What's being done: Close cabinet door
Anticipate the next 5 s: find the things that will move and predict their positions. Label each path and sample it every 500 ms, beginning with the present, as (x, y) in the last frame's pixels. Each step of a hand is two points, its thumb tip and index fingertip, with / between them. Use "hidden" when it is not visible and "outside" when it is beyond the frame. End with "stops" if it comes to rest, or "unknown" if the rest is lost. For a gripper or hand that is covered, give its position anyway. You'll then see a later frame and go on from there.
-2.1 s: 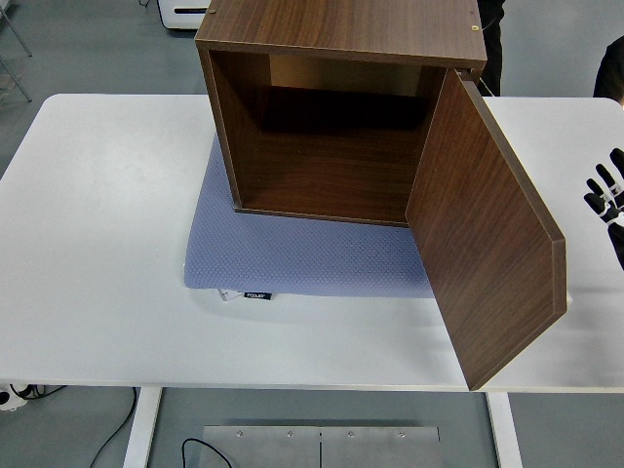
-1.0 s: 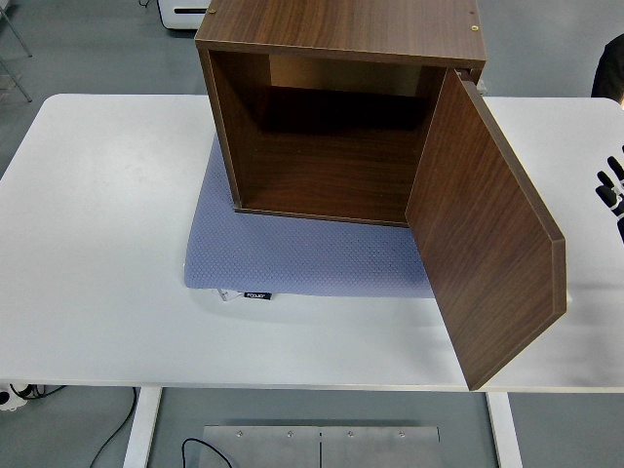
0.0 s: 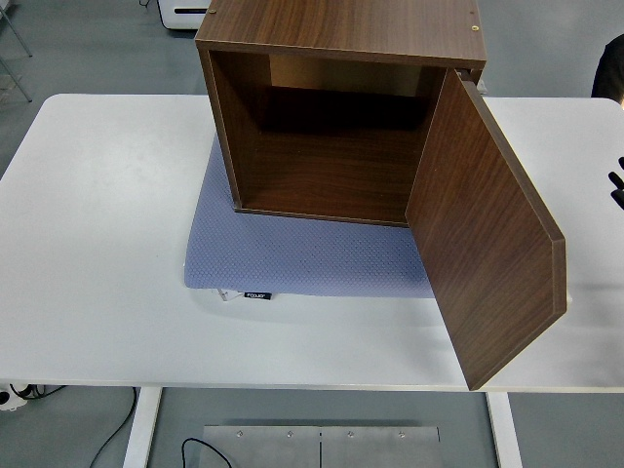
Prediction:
wooden cabinet door with white handle: (484, 231) (484, 231) (484, 231) (484, 231) (484, 231) (484, 231) (484, 231) (484, 231) (484, 231) (474, 232) (416, 228)
black and white robot hand: (612, 193)/(610, 175) (614, 196)/(607, 175) (599, 222)/(576, 197) (584, 242)/(560, 216) (583, 230)/(557, 202) (580, 218)/(550, 191) (591, 209)/(561, 175) (561, 213)/(529, 172) (535, 229)/(507, 175) (499, 234)/(478, 180) (456, 237)/(430, 188)

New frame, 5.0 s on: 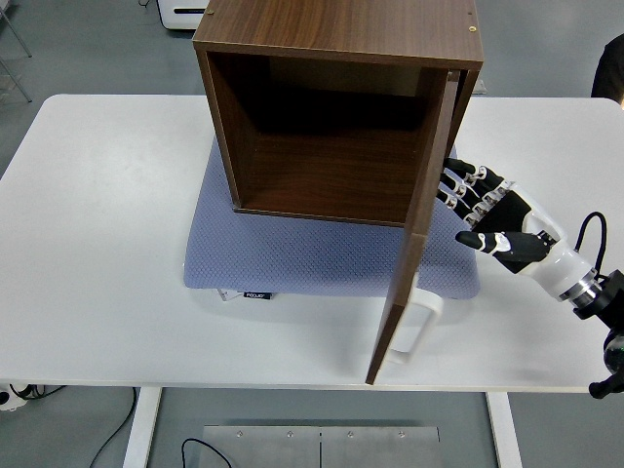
wooden cabinet door with white handle: (416, 228) (337, 167) (335, 166) (335, 166) (335, 166) (335, 166) (335, 166) (334, 163) (332, 156) (334, 150) (336, 143)
black and white robot hand: (456, 237)/(430, 188) (442, 255)/(411, 204) (418, 279)/(386, 225) (393, 293)/(359, 232) (367, 290)/(332, 226) (350, 290)/(314, 225) (326, 294)/(290, 229) (316, 264)/(282, 203) (283, 265)/(257, 207) (285, 243)/(270, 191) (284, 220)/(276, 174)

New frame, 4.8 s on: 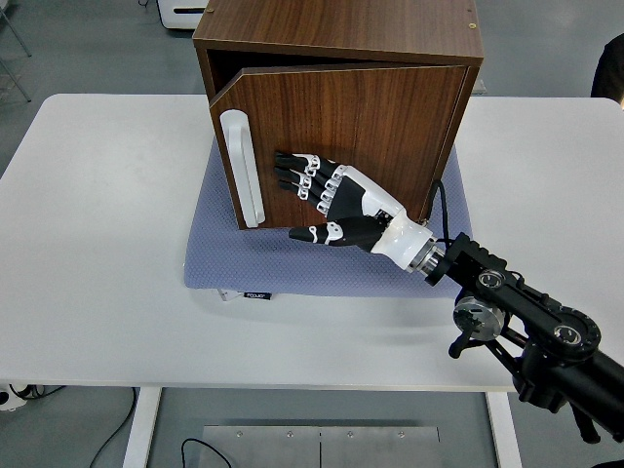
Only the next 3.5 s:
wooden cabinet door with white handle: (334, 146) (338, 138) (343, 131) stops
black and white robot hand: (290, 233)/(278, 183) (277, 203)/(274, 162) (282, 188)/(280, 161) (287, 201)/(283, 166) (314, 235)/(303, 185) (368, 255)/(352, 200) (440, 246)/(430, 198) (478, 245)/(471, 200)

